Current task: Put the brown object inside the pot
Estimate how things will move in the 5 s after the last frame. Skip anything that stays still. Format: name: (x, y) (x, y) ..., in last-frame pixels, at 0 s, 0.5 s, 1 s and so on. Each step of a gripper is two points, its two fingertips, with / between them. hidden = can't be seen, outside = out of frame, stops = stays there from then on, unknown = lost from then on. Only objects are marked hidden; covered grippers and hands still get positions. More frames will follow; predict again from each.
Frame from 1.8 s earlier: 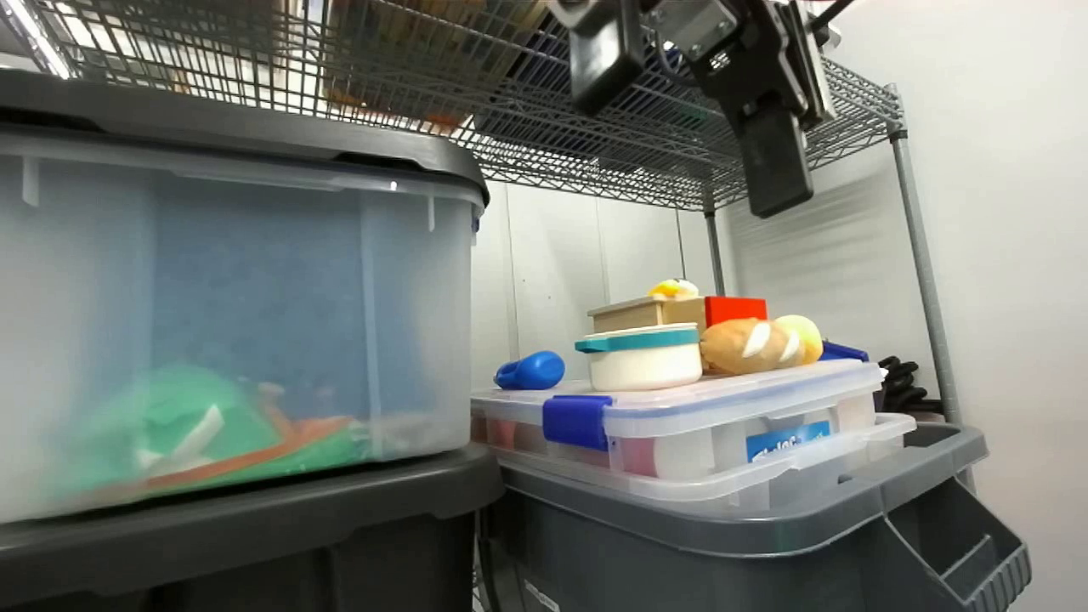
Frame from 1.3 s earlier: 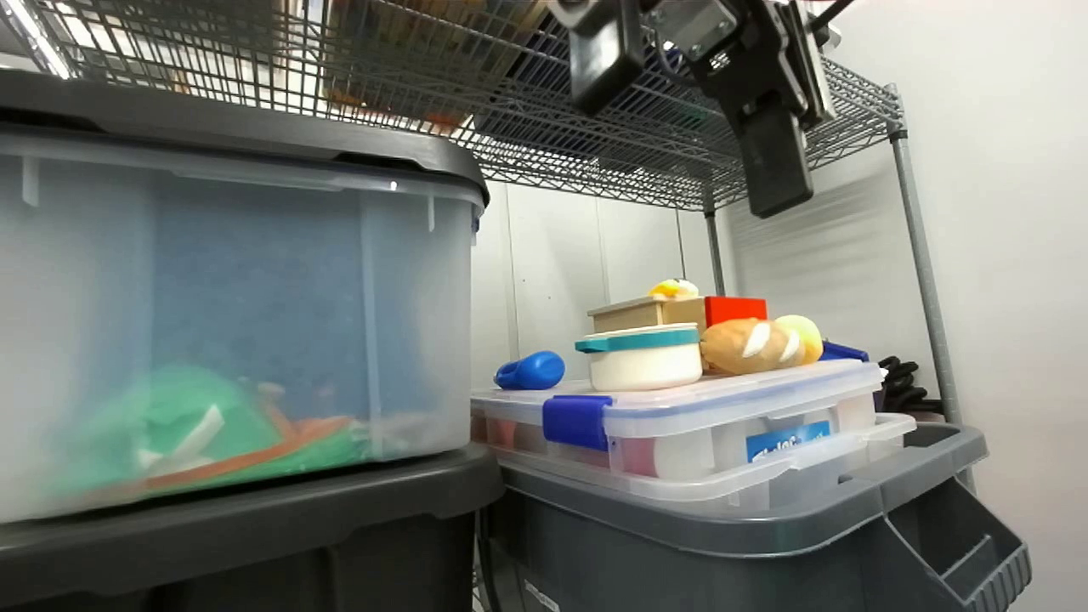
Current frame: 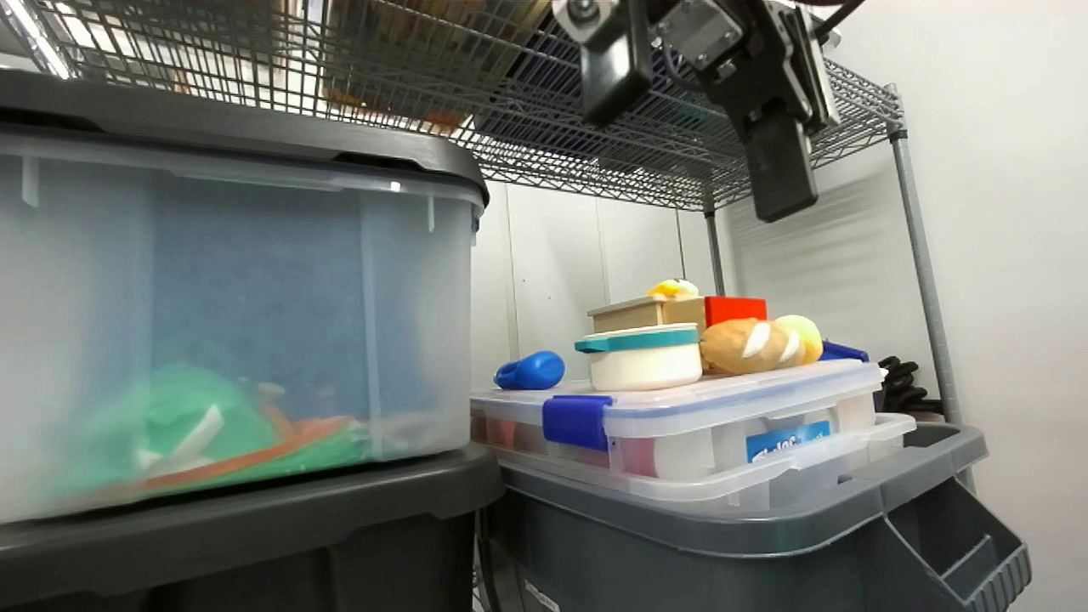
gripper: (783, 208)/(633, 117) (808, 194)/(689, 135) (843, 184)/(753, 155) (829, 204)/(756, 186) (841, 238)/(778, 233) (855, 270)/(799, 276) (836, 298)/(790, 308) (808, 301)/(770, 313) (793, 316)/(758, 330) (781, 341)/(753, 353) (765, 345)/(757, 349)

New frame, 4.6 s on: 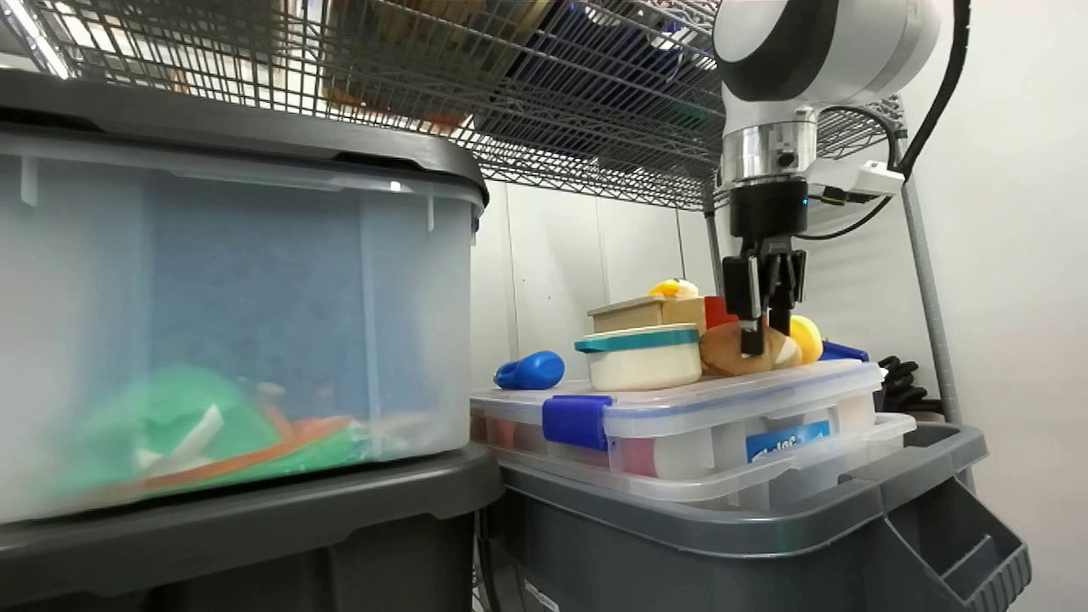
brown plush bread loaf: (750, 347) (747, 346) (740, 339) (725, 318) (717, 303) (680, 291) (640, 289) (618, 314) stops
gripper: (777, 342)/(753, 352) (763, 346)/(758, 349) (755, 337)/(751, 338) (743, 313)/(739, 314) (735, 298)/(731, 300) (693, 284)/(689, 286) (657, 280)/(652, 281) (651, 294)/(633, 298) (660, 267)/(619, 274) (694, 236)/(650, 237) (762, 233)/(715, 231)

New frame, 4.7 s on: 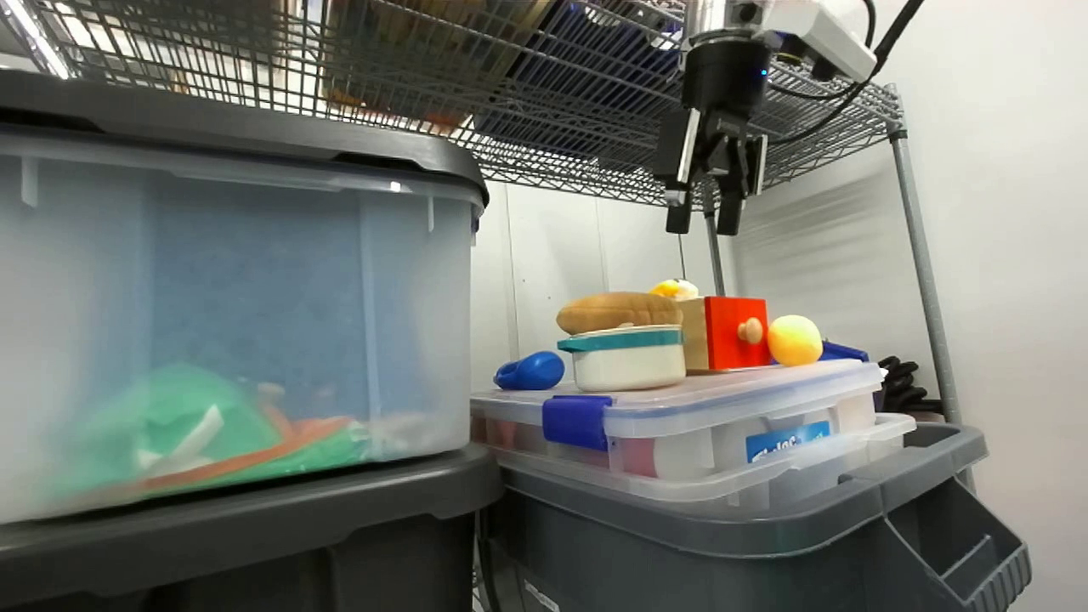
gripper: (725, 234)/(680, 233) (793, 239)/(746, 238) (831, 259)/(788, 259) (829, 272)/(791, 275) (835, 263)/(800, 267) (855, 270)/(821, 274) (847, 305)/(813, 311) (829, 314)/(795, 321) (811, 324)/(778, 331) (803, 334)/(785, 338) (798, 333)/(781, 336)

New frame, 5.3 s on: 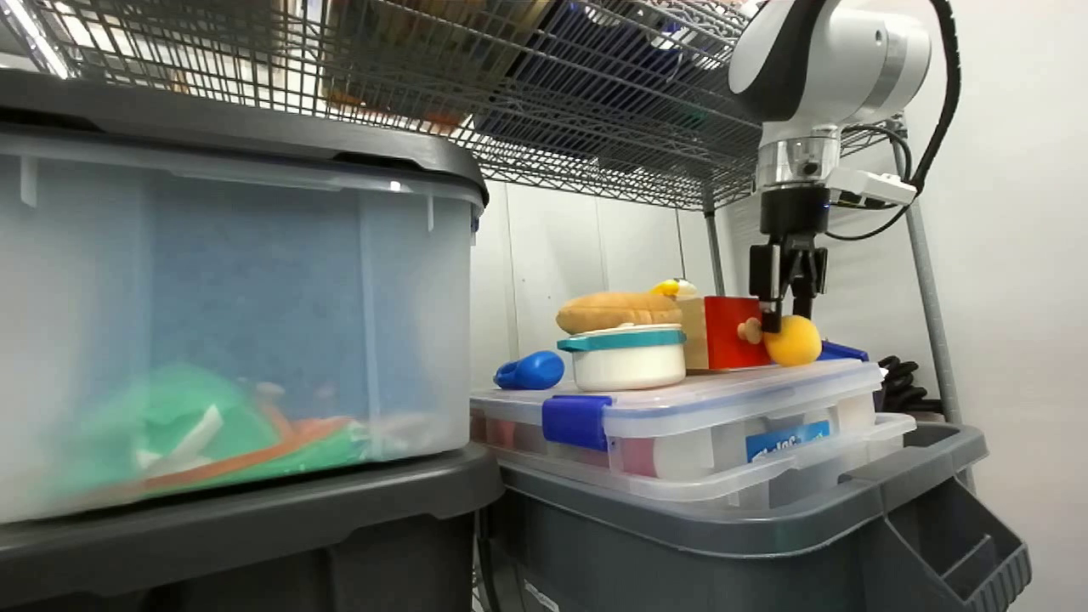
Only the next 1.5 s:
gripper: (799, 328)/(772, 333) (793, 316)/(757, 320) (795, 280)/(755, 275) (836, 215)/(784, 194)

